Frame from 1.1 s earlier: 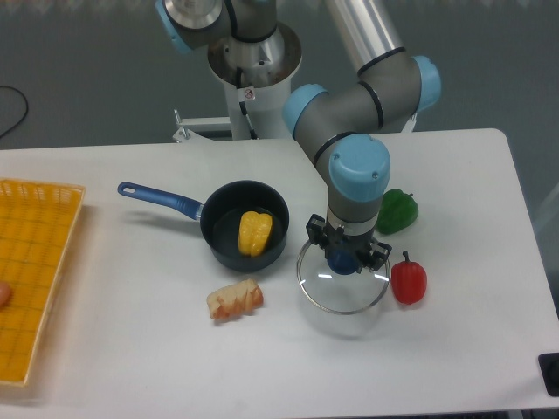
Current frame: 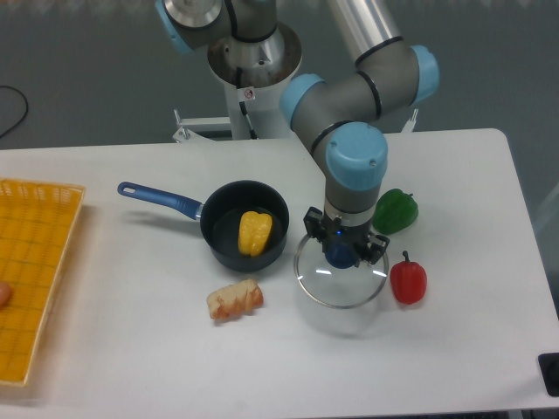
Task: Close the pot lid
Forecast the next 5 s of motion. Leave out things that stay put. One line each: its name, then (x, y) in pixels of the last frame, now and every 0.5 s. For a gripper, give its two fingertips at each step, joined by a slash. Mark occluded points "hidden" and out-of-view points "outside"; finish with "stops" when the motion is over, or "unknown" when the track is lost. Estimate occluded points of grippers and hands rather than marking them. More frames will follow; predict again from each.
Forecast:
glass pot lid with blue knob: (341, 267) (312, 257) (289, 243) (268, 228) (254, 221) (245, 217) stops
gripper: (356, 262)/(335, 253) (327, 253)/(307, 243) (295, 239)/(276, 227) (281, 223)/(263, 210) (259, 219)/(242, 205) (254, 217)/(238, 204) (255, 216)/(239, 203) (255, 215)/(239, 202) (255, 217)/(238, 203) stops

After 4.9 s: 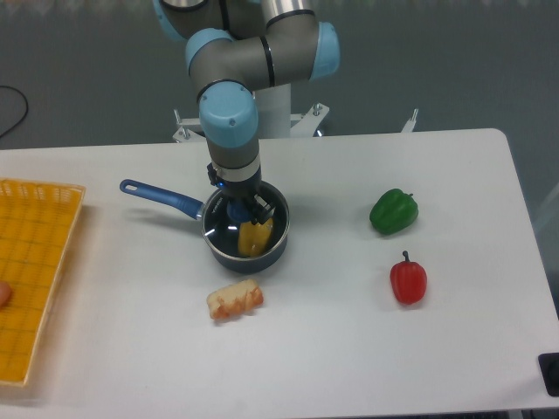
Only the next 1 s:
gripper: (254, 220)/(237, 206) (265, 223)/(233, 196) (268, 227)/(233, 200)

